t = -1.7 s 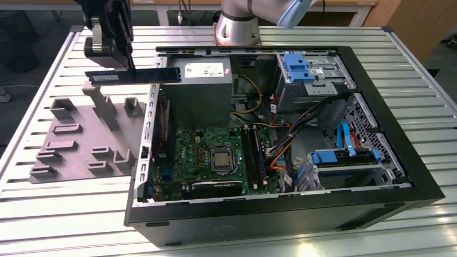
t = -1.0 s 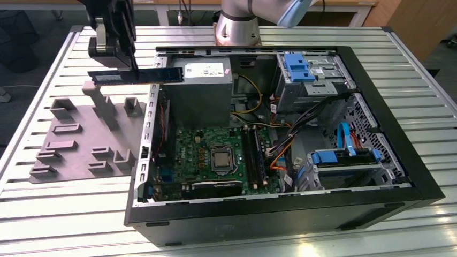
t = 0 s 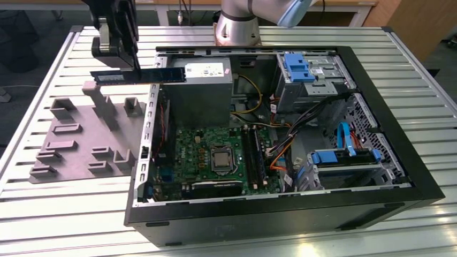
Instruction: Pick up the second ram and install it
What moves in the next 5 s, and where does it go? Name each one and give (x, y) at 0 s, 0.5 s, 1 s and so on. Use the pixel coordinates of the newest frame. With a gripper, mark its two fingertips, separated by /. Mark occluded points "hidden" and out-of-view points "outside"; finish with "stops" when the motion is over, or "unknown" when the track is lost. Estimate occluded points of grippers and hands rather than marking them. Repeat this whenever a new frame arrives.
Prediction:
blue RAM stick: (139, 76) (140, 76) (141, 76) (143, 76) (144, 76) (146, 76) (148, 76) (149, 76) (152, 76) (155, 76) (158, 76)
gripper: (133, 85)/(132, 87) (134, 85)/(134, 87) (136, 84)/(135, 87) (137, 84)/(137, 86) (139, 84)/(138, 86) (140, 84)/(140, 86) (142, 84)/(141, 86) (144, 84)/(143, 86) (147, 84)/(146, 86) (149, 84)/(149, 86) (152, 84)/(151, 86)

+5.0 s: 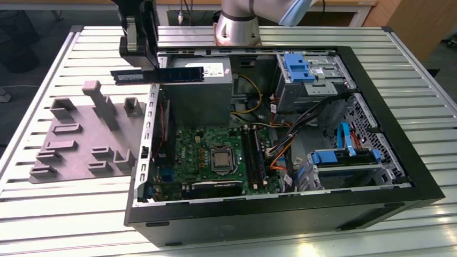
blue RAM stick: (158, 76) (160, 76) (162, 76) (164, 76) (166, 76) (168, 76) (171, 76) (173, 76) (175, 76) stops
gripper: (152, 84)/(151, 86) (154, 84)/(154, 86) (157, 84)/(156, 86) (158, 83)/(158, 85) (160, 83)/(160, 85) (161, 83)/(161, 85) (165, 83)/(165, 85) (167, 83)/(167, 85) (168, 83)/(168, 85) stops

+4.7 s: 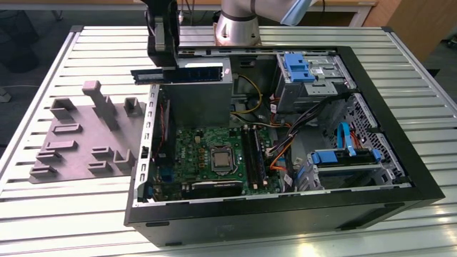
blue RAM stick: (177, 76) (179, 76) (180, 76) (182, 76) (186, 75) (191, 75) (196, 75) (206, 75) (221, 75) (235, 74) (247, 74)
gripper: (171, 83)/(171, 85) (173, 83)/(173, 85) (174, 83)/(174, 85) (176, 83)/(176, 85) (178, 83)/(178, 85) (182, 82)/(182, 84) (191, 82)/(191, 84) (202, 82)/(202, 83) (215, 81)/(215, 83) (229, 80)/(229, 82) (243, 80)/(244, 82)

